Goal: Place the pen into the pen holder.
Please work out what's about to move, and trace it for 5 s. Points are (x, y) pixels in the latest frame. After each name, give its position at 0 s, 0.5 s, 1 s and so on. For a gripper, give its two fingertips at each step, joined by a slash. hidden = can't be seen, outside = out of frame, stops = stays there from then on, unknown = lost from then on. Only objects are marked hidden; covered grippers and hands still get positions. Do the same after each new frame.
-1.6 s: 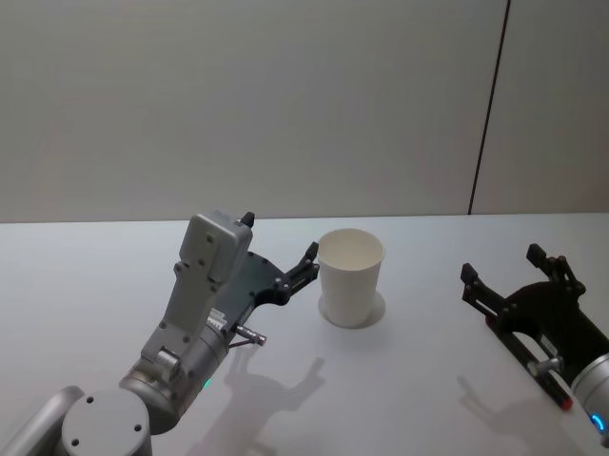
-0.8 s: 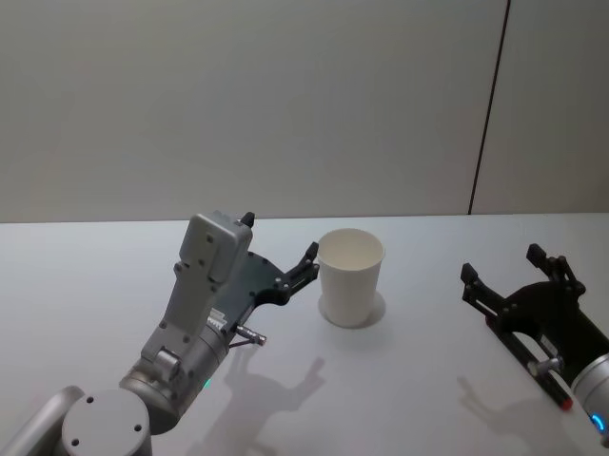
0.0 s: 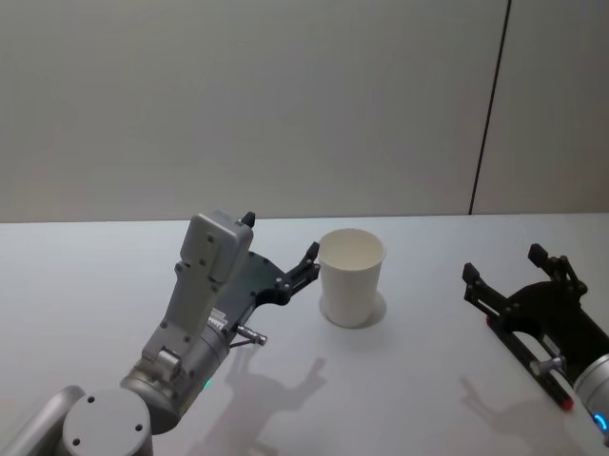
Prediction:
robot's right gripper: (468, 271)/(531, 251) (474, 270)/(535, 252) (481, 271)/(539, 256) (485, 277)/(540, 266) (485, 293)/(538, 283) (476, 309)/(527, 299) (471, 313)/(522, 303) (474, 320)/(524, 309) (476, 332)/(525, 319) (477, 334)/(525, 320) (491, 331)/(521, 323)

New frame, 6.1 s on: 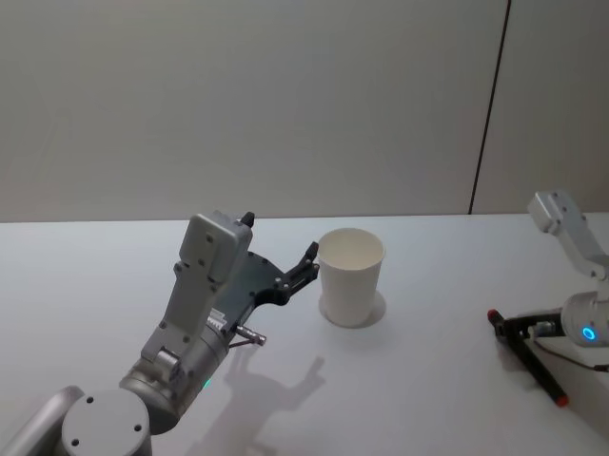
black marker with red ends: (528, 358) (523, 321) (517, 285) (512, 248) (493, 213) (467, 182) (431, 163) (392, 159) (364, 168) (353, 181) (351, 193)
robot's right gripper: (502, 330)/(511, 328) (499, 297)/(508, 295) (497, 256)/(506, 253) (488, 216)/(498, 211) (472, 180)/(482, 175) (452, 145)/(463, 140) (419, 126)/(430, 121) (382, 127)/(392, 122) (353, 135)/(363, 131) (343, 148)/(352, 143) (338, 162)/(347, 157)

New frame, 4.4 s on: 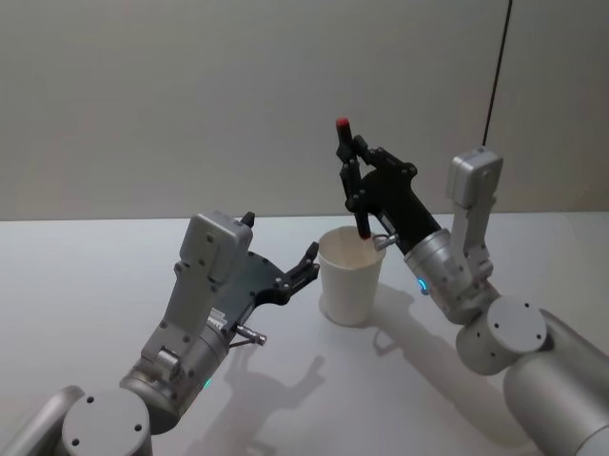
black marker with red ends: (353, 179) (352, 191) (354, 200) (358, 205) (355, 211) (346, 236) (339, 255) stops
robot's right gripper: (344, 146)/(353, 142) (338, 159)/(348, 155) (340, 170)/(349, 166) (346, 174)/(355, 169) (344, 176)/(355, 170) (330, 181)/(363, 164) (333, 182)/(385, 157) (368, 183)/(422, 161) (421, 195)/(477, 177) (463, 221)/(521, 205) (486, 243)/(545, 228)

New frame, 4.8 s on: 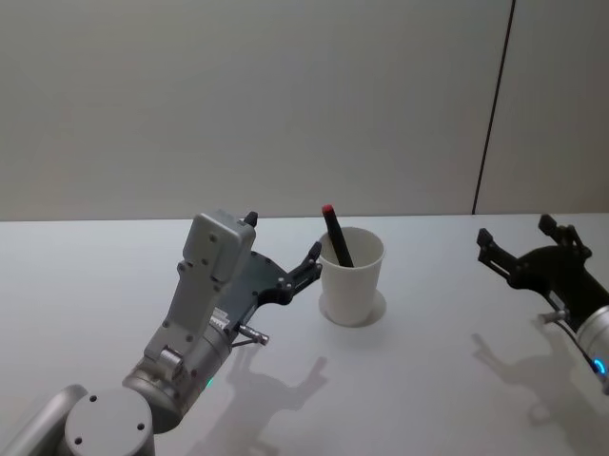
robot's left gripper: (250, 219)/(311, 250) (250, 219)/(311, 250) (250, 219)/(311, 250) (247, 224)/(307, 254) (238, 245)/(296, 276) (225, 267)/(280, 298) (219, 270)/(274, 300) (212, 280)/(267, 308) (208, 292)/(264, 318) (203, 307)/(257, 333) (195, 317)/(248, 345)
robot's right gripper: (480, 236)/(539, 221) (492, 249)/(551, 234) (496, 253)/(555, 238) stops

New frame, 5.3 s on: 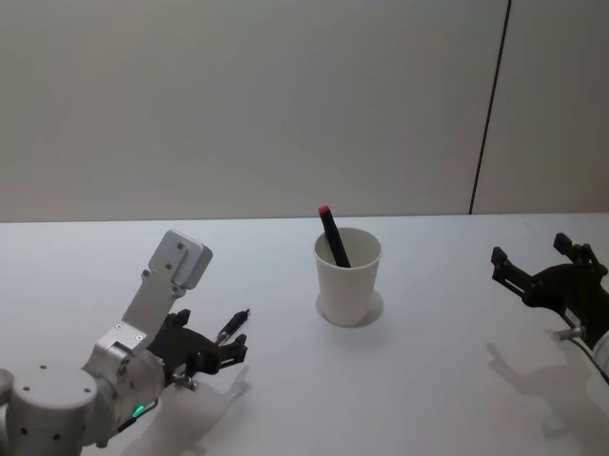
clear pen with black grip: (213, 347) (213, 347) (213, 347) (213, 347) (213, 347) (213, 347) (213, 347) (207, 344) (210, 346) (213, 318) (216, 291)
robot's left gripper: (185, 317)/(238, 343) (174, 315)/(227, 340) (174, 322)/(225, 348) (173, 328)/(222, 357) (167, 332)/(215, 362) (165, 335)/(213, 362) (175, 343)/(206, 360) (187, 355)/(195, 359) (191, 359)/(198, 363) (196, 340)/(203, 344) (195, 305)/(203, 310)

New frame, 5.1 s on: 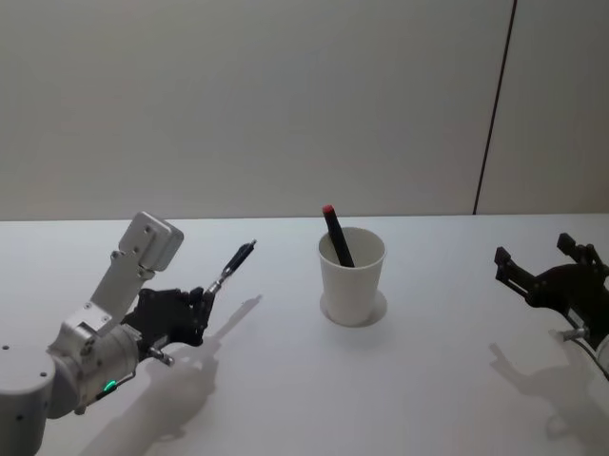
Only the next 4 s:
clear pen with black grip: (217, 285) (237, 252) (262, 219) (310, 213) (359, 226) (394, 250) (412, 261) (421, 265) (422, 265)
robot's left gripper: (196, 298)/(203, 303) (207, 265)/(215, 269) (239, 240)/(246, 245) (287, 232)/(294, 238) (332, 245)/(339, 253) (366, 267)/(372, 275) (384, 278)/(390, 286) (389, 281)/(395, 289) (390, 282)/(396, 290)

